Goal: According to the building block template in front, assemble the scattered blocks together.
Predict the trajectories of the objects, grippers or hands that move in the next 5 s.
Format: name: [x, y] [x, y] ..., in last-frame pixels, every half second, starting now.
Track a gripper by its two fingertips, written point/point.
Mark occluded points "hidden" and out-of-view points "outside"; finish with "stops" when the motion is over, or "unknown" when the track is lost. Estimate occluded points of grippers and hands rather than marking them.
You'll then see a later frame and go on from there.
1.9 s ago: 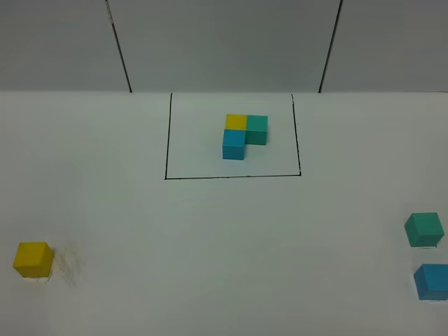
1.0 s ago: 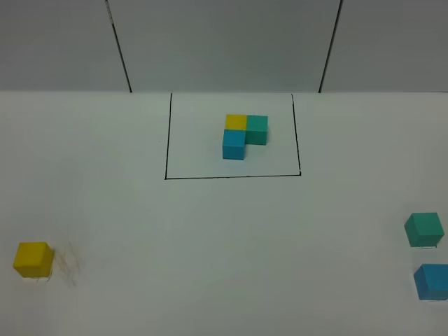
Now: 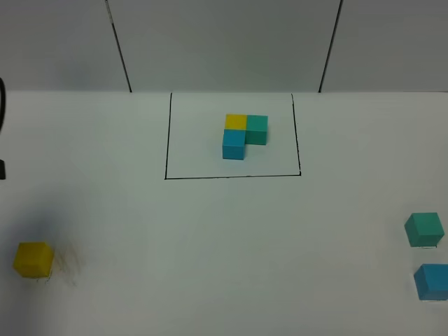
yellow block: [34, 260] [34, 260] [34, 260] [34, 260] [33, 260] [41, 255] [141, 217] [224, 217] [227, 225] stops
left gripper: outside outside outside [0, 260]/[46, 254] [1, 267]/[53, 261] [20, 259]/[54, 254] [140, 231]/[143, 206] [221, 230]/[227, 207] [225, 237]/[229, 214] [229, 240]/[230, 216] [249, 176]/[276, 165]

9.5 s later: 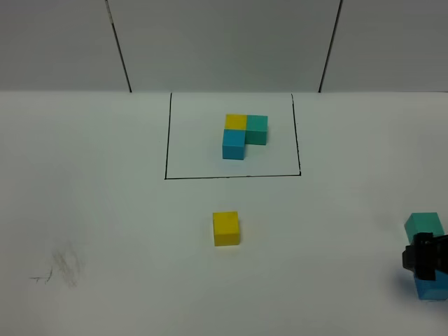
blue block: [433, 282] [432, 277] [430, 273] [416, 263] [364, 284] hidden [281, 278] [235, 270] [220, 268] [221, 271] [226, 265]
right gripper: [417, 276]/[447, 276] [416, 276]/[447, 275] [414, 275]/[447, 274] [400, 269]/[432, 267] [349, 290]/[381, 287] [325, 294]/[356, 288] [270, 287]/[302, 282] [219, 277]/[251, 273] [204, 273]/[235, 270] [205, 276]/[237, 273] [210, 270]/[241, 267]

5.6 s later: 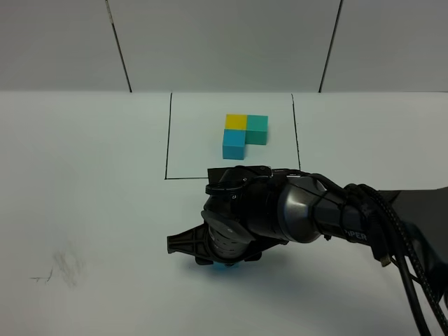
right gripper: [210, 258]/[242, 255] [211, 256]/[243, 255] [213, 255]/[244, 254] [214, 255]/[245, 254] [215, 256]/[247, 254] [210, 258]/[244, 257] [195, 252]/[270, 246] [260, 196]/[312, 176] [371, 107]/[417, 83] outside outside

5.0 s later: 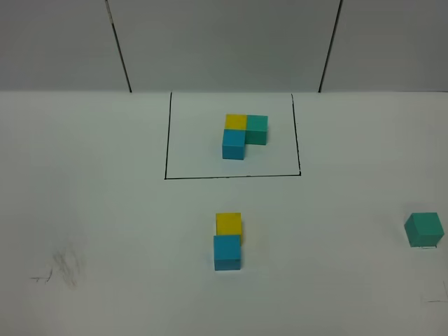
green block: [424, 230] [424, 230] [424, 230] [424, 230] [424, 230] [434, 217] [384, 206] [307, 198] [271, 203] [265, 210] [266, 217]
right gripper: outside [447, 192]/[447, 189] [424, 216]/[447, 211] [408, 228]/[447, 224] [400, 240]/[447, 234] [418, 228]/[447, 216] [379, 220]/[387, 200] [309, 212]/[309, 189] [274, 218]/[275, 194] [267, 225]/[268, 201] [267, 232]/[268, 208]

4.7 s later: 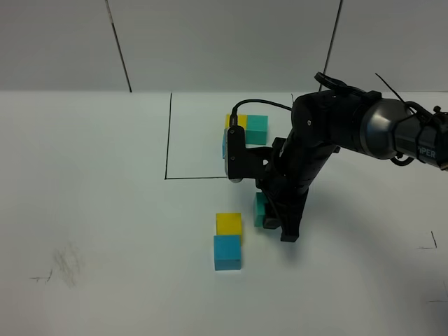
green block: [267, 209] [265, 223] [260, 225] [255, 228] stops
right gripper: [270, 225]/[270, 201] [266, 237]/[266, 213] [261, 239]/[262, 216] [256, 242]/[257, 218] [254, 243]/[254, 219] [257, 249]/[259, 215] [305, 233]/[298, 194] [363, 196]/[339, 175] outside outside outside

